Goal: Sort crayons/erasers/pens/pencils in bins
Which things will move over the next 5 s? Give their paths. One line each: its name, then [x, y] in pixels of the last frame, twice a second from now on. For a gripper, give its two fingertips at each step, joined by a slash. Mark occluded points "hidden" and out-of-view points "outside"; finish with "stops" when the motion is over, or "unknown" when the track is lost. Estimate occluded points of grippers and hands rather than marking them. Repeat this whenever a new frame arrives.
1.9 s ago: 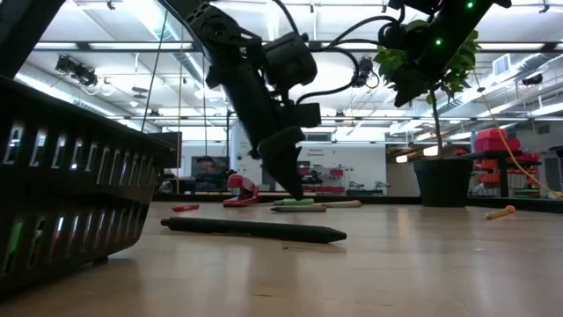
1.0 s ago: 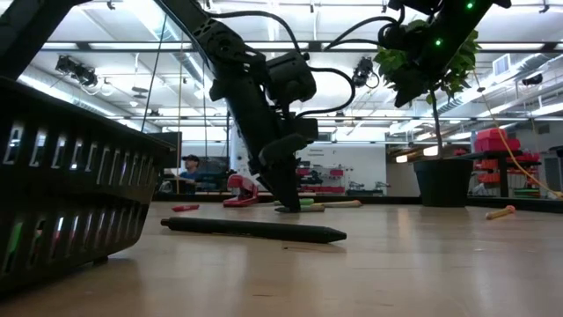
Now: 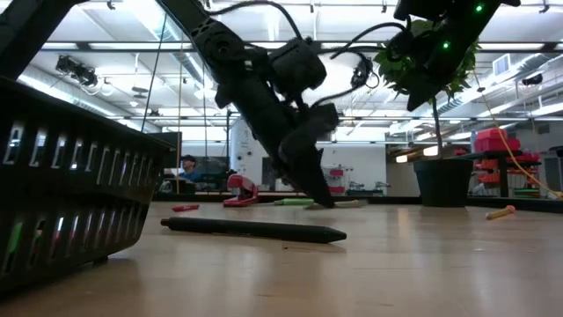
gray pen: [335, 204] [351, 151] [362, 129] [367, 123] [369, 122] [368, 124] [368, 125] [368, 123] [367, 111] [366, 106] [376, 112]
robot's left gripper: [332, 205]/[332, 205] [343, 148]/[344, 147] [356, 131]/[356, 131] [363, 123]/[363, 122] [362, 124]/[362, 123] [361, 125]/[361, 124] [359, 127]/[360, 126] [360, 125]/[361, 125] [362, 106]/[363, 105] [361, 109]/[361, 108] [351, 116]/[353, 112]
robot's right gripper: [410, 110]/[416, 106] [413, 115]/[418, 117] [421, 80]/[422, 91] [402, 111]/[396, 119] [387, 99]/[383, 110] [385, 115]/[382, 122] [387, 114]/[384, 119] [388, 114]/[385, 119] [388, 115]/[387, 117] [390, 114]/[388, 116] [401, 120]/[399, 122]

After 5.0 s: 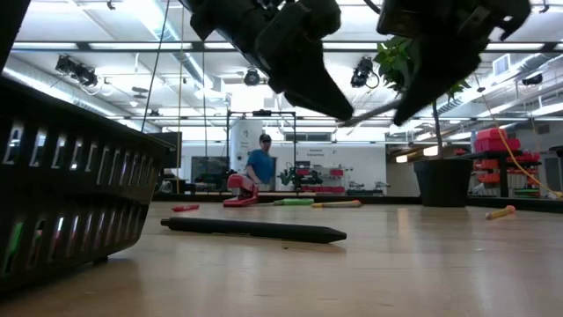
gray pen: [376, 112] [466, 97] hidden hidden hidden hidden hidden hidden hidden hidden hidden
robot's left gripper: [351, 116]/[353, 112] [342, 95]/[344, 87] [349, 88]/[351, 81] [351, 99]/[354, 95] [338, 115]/[340, 113] [334, 119]/[336, 117] [328, 125]/[330, 123] [323, 130]/[324, 128] [316, 135]/[317, 133] [311, 138]/[312, 137] [310, 136]/[312, 135]
robot's right gripper: [401, 120]/[399, 122] [515, 96]/[508, 103] outside outside outside outside outside outside outside outside outside

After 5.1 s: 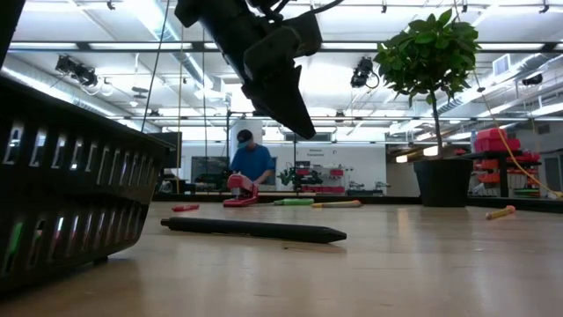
robot's left gripper: [310, 136]/[312, 135] [313, 133]/[316, 131] [313, 130]/[316, 128] [312, 127]/[316, 125] [313, 127]/[315, 126] [313, 127]/[315, 126] [278, 139]/[283, 139] [261, 145]/[270, 147] stops

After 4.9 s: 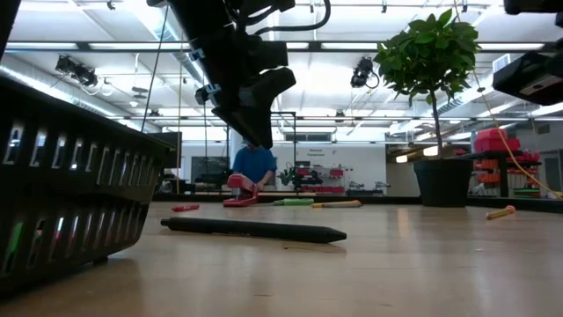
black slotted plastic basket: hidden [555, 171] [554, 174] [553, 179] [551, 181] [549, 187] stops
robot's left gripper: [259, 145]/[270, 147] [259, 145]/[269, 147] [259, 145]/[269, 147] [259, 144]/[270, 147] [260, 144]/[270, 147] [260, 144]/[270, 147] [260, 144]/[270, 146] [270, 141]/[278, 144] [287, 144]/[279, 139] [273, 128]/[258, 116] [254, 181]/[236, 178]
robot's right gripper: outside outside outside outside outside/[557, 177] [561, 151]/[549, 155] outside/[546, 163] [476, 16]/[458, 32] [429, 90]/[423, 89] [390, 96]/[391, 91] [385, 102]/[387, 98]

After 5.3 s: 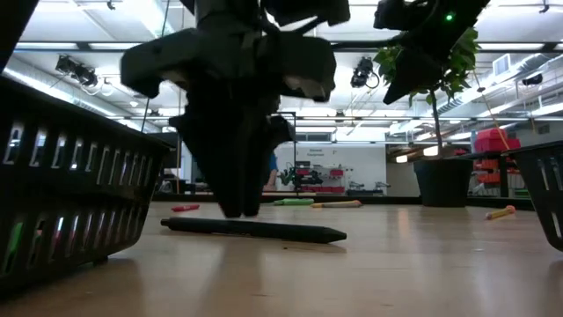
black pen: [253, 230] [260, 228] [267, 227] [279, 225] [285, 212] [214, 173] [130, 114] [16, 40] hidden hidden hidden
robot's left gripper: [246, 217]/[228, 218] [255, 210]/[241, 211] [246, 243]/[238, 248] [269, 241]/[266, 243] [280, 231]/[279, 232] [214, 176]/[212, 177] [126, 117]/[125, 118] outside outside outside outside
robot's right gripper: [387, 103]/[389, 99] [395, 102]/[396, 97] [398, 103]/[400, 98] [397, 97]/[399, 92] [407, 97]/[409, 91] [407, 87]/[410, 81] [414, 96]/[417, 89] [398, 90]/[403, 85] [376, 81]/[383, 76] stops

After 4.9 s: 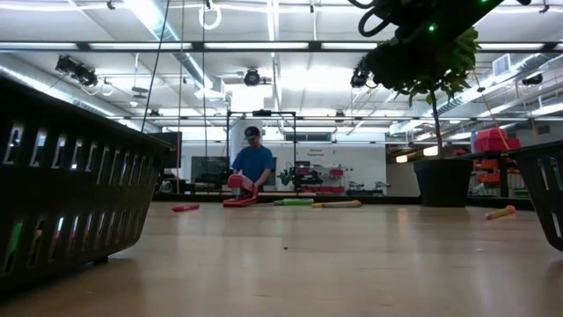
robot's left gripper: outside outside [165, 98]/[166, 98] [288, 123]/[291, 122] [367, 70]/[371, 65] [372, 109]/[375, 106] [324, 58]/[325, 58] [317, 59]/[318, 58] [303, 69]/[303, 69] [296, 82]/[296, 82] [297, 82]/[297, 82]
robot's right gripper: [376, 82]/[383, 77] [374, 81]/[381, 76] [380, 84]/[386, 79] [415, 61]/[421, 58] [423, 63]/[428, 60] [424, 70]/[430, 68] [414, 74]/[420, 72] [431, 120]/[430, 122] [495, 178]/[480, 177] [509, 198]/[494, 196] [504, 201]/[489, 200]

